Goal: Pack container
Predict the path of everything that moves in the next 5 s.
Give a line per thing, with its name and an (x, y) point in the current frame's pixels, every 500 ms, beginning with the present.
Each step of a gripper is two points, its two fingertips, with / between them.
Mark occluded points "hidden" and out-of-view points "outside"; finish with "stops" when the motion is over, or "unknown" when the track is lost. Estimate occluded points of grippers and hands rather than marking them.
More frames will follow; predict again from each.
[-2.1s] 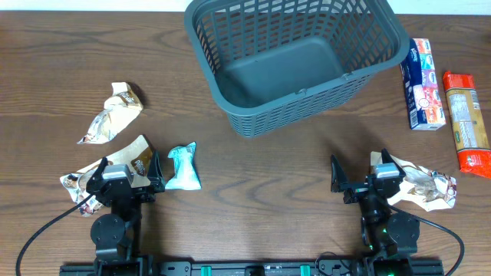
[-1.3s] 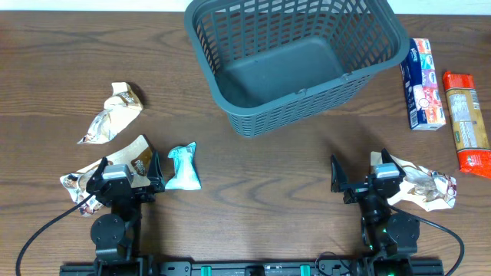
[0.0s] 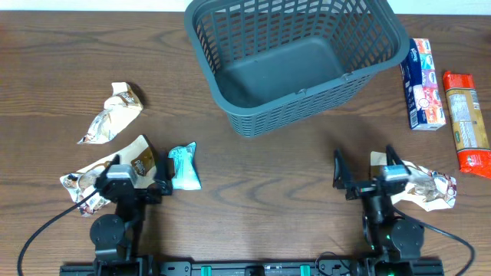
robot's left gripper: (122, 154)/(164, 157) (131, 166)/(177, 182) (196, 202)/(218, 250) (198, 193)/(217, 239) (168, 189)/(203, 206) (177, 135)/(218, 161) (257, 131)/(294, 168) (276, 141)/(312, 178) (277, 133)/(315, 170) (305, 151)/(307, 152) (301, 144)/(302, 144)
robot's right gripper: (342, 150)/(383, 146) (399, 156)/(459, 161) (363, 225)/(416, 199) (370, 218)/(420, 197) (360, 119)/(408, 105) (386, 103)/(445, 96) (372, 53)/(423, 41) (378, 38)/(419, 33) (382, 25)/(424, 18) (392, 7)/(395, 7) (379, 1)/(379, 1)

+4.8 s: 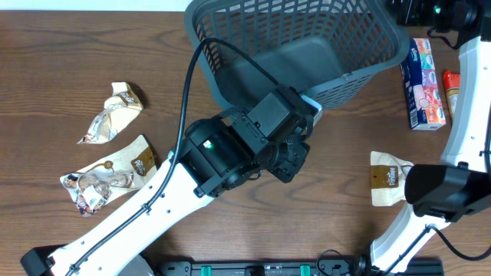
grey plastic basket: (295, 61) (295, 61) (294, 60) (295, 56) (296, 53) (298, 52) (301, 51) (305, 51) stops
robot's left gripper: (304, 149)/(305, 149) (304, 140)/(304, 141) (275, 116)/(276, 116) (269, 111)/(270, 111) (257, 99)/(257, 99) (248, 90)/(248, 90) (238, 86)/(257, 95) (230, 84)/(261, 100) (229, 89)/(265, 108) (185, 90)/(235, 114) (140, 97)/(196, 116)
robot's right gripper: (391, 1)/(391, 1) (346, 18)/(346, 18) (356, 40)/(356, 40) (359, 56)/(359, 56) (357, 65)/(357, 65) (357, 67)/(357, 67) (341, 63)/(371, 57) (331, 55)/(368, 47) (332, 18)/(370, 9) (430, 21)/(489, 23) (484, 45)/outside

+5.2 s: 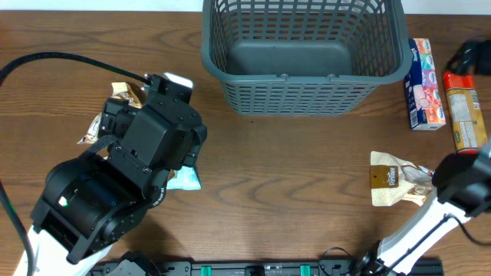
blue multicolour tissue pack: (423, 84) (423, 84) (423, 84) (423, 84) (423, 84) (422, 82) (421, 81) (463, 37) (454, 3) (386, 8) (364, 20)
robot's left gripper: (137, 101)/(192, 120) (136, 102)/(191, 121) (136, 102)/(191, 121) (136, 106)/(190, 126) (137, 108)/(191, 128) (136, 109)/(190, 129) (136, 109)/(190, 129) (136, 109)/(190, 129) (138, 113)/(191, 134) (144, 123)/(194, 146) (143, 124)/(194, 147)
robot's right gripper: (449, 70)/outside (427, 89)/(464, 91) (417, 84)/(453, 87) (405, 76)/(440, 78) (404, 82)/(439, 84) (397, 93)/(429, 95) (412, 93)/(417, 93) (465, 28)/(472, 29) outside outside (359, 20)/(366, 21)

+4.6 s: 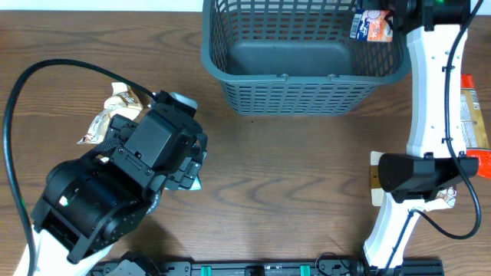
blue multicolour tissue pack: (373, 9) (362, 23) (351, 36) (345, 42) (337, 48) stops
robot's right gripper: outside (355, 22)/(361, 22) (343, 36)/(349, 36) (332, 40)/(359, 41) (333, 12)/(373, 11) outside (487, 38)/outside outside (461, 80)/outside (464, 101)/outside (457, 119)/outside

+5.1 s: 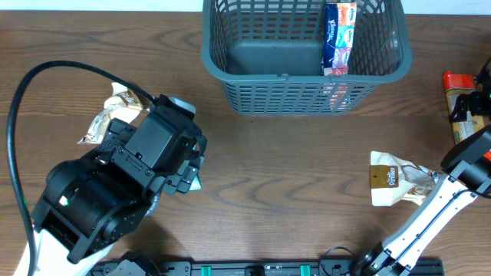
orange-ended spaghetti packet: (468, 123) (468, 123) (468, 123) (471, 121) (472, 101) (462, 54) (452, 22) (443, 3) (394, 6) (371, 17) (362, 22)
robot's right gripper: (457, 120)/outside (458, 119)/outside (450, 130)/(486, 135) (457, 136)/(487, 143) (472, 132)/(473, 133) (438, 75)/(439, 75) outside outside outside (365, 21)/(366, 21) (357, 31)/(358, 31)

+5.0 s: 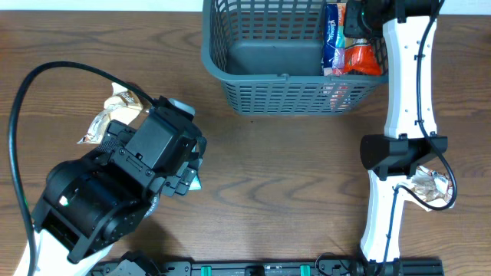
orange-ended spaghetti packet: (362, 22) (357, 34) (351, 48) stops
robot's right gripper: (357, 31)/(358, 31) (358, 40)/(359, 40) (348, 44)/(374, 46) (342, 36)/(382, 38) outside (479, 13)/outside (480, 41)/outside (476, 125)/(486, 174) (443, 147)/(447, 189) (420, 173)/(416, 210) (432, 173)/(429, 211)

